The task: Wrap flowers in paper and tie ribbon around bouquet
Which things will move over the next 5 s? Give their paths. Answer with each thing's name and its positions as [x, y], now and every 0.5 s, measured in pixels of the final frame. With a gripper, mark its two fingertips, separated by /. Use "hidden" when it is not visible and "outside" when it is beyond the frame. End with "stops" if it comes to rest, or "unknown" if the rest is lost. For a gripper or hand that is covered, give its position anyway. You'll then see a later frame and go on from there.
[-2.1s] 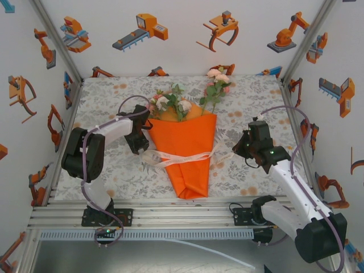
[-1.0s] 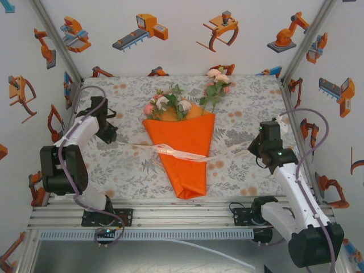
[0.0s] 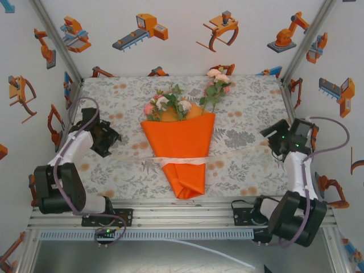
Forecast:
cream ribbon: [187, 159] [182, 160] [181, 161] stops
robot's left gripper: [103, 146]/[111, 136] [136, 133]/[151, 143] [133, 134]/[146, 152] [133, 133]/[147, 150] [132, 132]/[146, 149] [132, 133]/[145, 151] [131, 138]/[143, 137] [136, 161]/[141, 148] [137, 162]/[138, 153] [138, 158]/[138, 158] [138, 158]/[138, 158]
robot's right gripper: [270, 128]/[277, 138] [210, 153]/[221, 149] [209, 159]/[221, 152] [211, 156]/[223, 149] [204, 149]/[218, 141] [210, 145]/[210, 145] [210, 146]/[213, 144] [211, 144]/[221, 139] [214, 142]/[224, 139] [212, 143]/[224, 137] [207, 155]/[211, 143]

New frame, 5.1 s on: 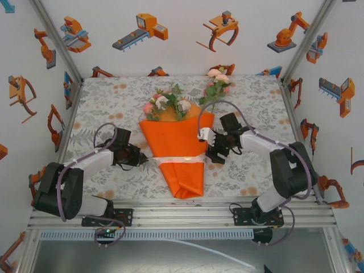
bouquet in orange paper: [181, 136] [182, 135] [183, 133] [185, 124] [186, 128] stops
cream ribbon: [179, 159] [181, 157] [183, 154] [183, 160] [187, 164] [174, 164] [175, 164] [176, 164] [177, 163] [183, 160] [181, 153]
robot's left gripper: [138, 158]/[138, 158] [138, 158]/[138, 158] [124, 157]/[124, 157] [97, 167]/[97, 167] [96, 166]/[96, 159] [134, 130]/[149, 134] [143, 146]/[151, 159] [149, 159]/[152, 166] [155, 153]/[155, 153] [164, 132]/[164, 132] [164, 134]/[164, 134]
robot's right gripper: [206, 157]/[209, 145] [204, 152]/[204, 151] [230, 133]/[230, 133] [267, 158]/[267, 158] [269, 157]/[269, 157] [238, 133]/[238, 133] [232, 135]/[232, 135] [230, 135]/[230, 135] [232, 136]/[232, 136] [216, 129]/[216, 129] [180, 117]/[180, 117]

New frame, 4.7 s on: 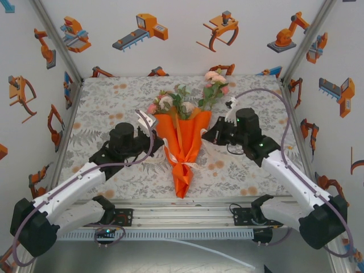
cream ribbon: [185, 156] [180, 154] [179, 161] stops
robot's left gripper: [164, 133]/[164, 133] [162, 134]/[162, 134] [164, 135]/[164, 135] [165, 134]/[165, 134] [136, 122]/[147, 122] [140, 146]/[148, 144] [147, 143]/[147, 143] [138, 145]/[138, 145] [161, 147]/[161, 147] [166, 143]/[166, 143] [167, 145]/[167, 145]
robot's right gripper: [206, 126]/[206, 126] [160, 120]/[161, 120] [174, 116]/[182, 115] [163, 139]/[167, 134] [168, 138]/[168, 138] [170, 138]/[170, 138] [171, 133]/[171, 133] [170, 130]/[170, 130] [168, 130]/[169, 130] [180, 132]/[191, 130] [188, 148]/[195, 148]

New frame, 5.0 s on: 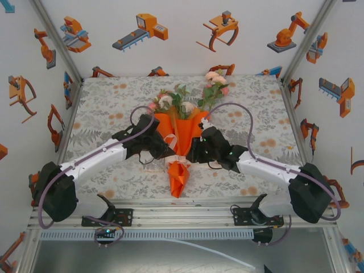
robot's left gripper: [167, 145]/[167, 145] [169, 145]/[169, 145] [172, 150]/[172, 150] [176, 152]/[176, 152] [178, 150]/[178, 150] [178, 152]/[178, 152] [177, 152]/[177, 152] [177, 151]/[177, 151] [171, 152]/[174, 148] [161, 142]/[166, 140] [138, 159]/[145, 154]
robot's right gripper: [188, 148]/[195, 148] [188, 149]/[188, 149] [181, 146]/[181, 146] [177, 150]/[177, 150] [181, 146]/[185, 145] [188, 151]/[193, 150] [180, 151]/[186, 150] [183, 152]/[187, 151] [187, 149]/[187, 149] stops

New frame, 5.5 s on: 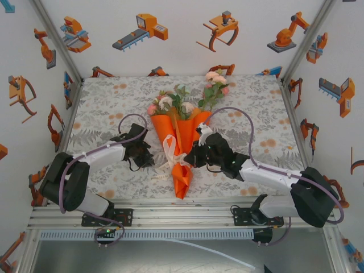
robot's left gripper: [146, 157]/[148, 155] [150, 154]/[150, 154] [170, 147]/[170, 147] [178, 148]/[178, 148] [177, 149]/[177, 149] [177, 148]/[177, 148] [166, 146]/[170, 143] [173, 147]/[179, 145] [176, 145]/[181, 144] [174, 144]/[174, 144] [173, 143]/[173, 143]

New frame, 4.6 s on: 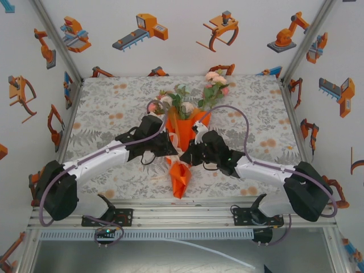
robot's left gripper: [173, 142]/[173, 142] [173, 143]/[173, 143] [170, 149]/[170, 149] [171, 148]/[171, 148] [171, 148]/[171, 148] [171, 148]/[171, 148] [170, 147]/[170, 147] [167, 125]/[172, 124] [182, 126]/[191, 126] [187, 131]/[187, 131] [153, 130]/[153, 130]
robot's right gripper: [182, 149]/[182, 149] [185, 151]/[186, 150] [187, 156]/[191, 154] [190, 152]/[196, 153] [190, 153]/[195, 156] [191, 156]/[191, 156] [186, 159]/[186, 159] [189, 159]/[189, 159] [190, 157]/[190, 157] [193, 157]/[193, 157] [208, 162]/[208, 162]

